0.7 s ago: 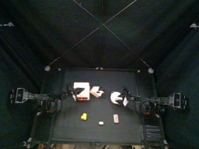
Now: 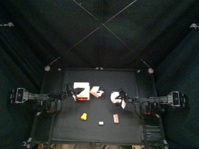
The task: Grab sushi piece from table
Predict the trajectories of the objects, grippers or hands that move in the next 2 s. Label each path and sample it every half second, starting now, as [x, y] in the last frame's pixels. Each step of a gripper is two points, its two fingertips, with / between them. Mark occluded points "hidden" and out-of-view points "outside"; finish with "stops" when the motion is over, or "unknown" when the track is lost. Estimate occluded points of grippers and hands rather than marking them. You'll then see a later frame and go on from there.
robot's right gripper: [113, 103]/[115, 98] [110, 115]/[109, 108] [104, 122]/[103, 115] [102, 126]/[101, 119] [101, 126]/[100, 118]

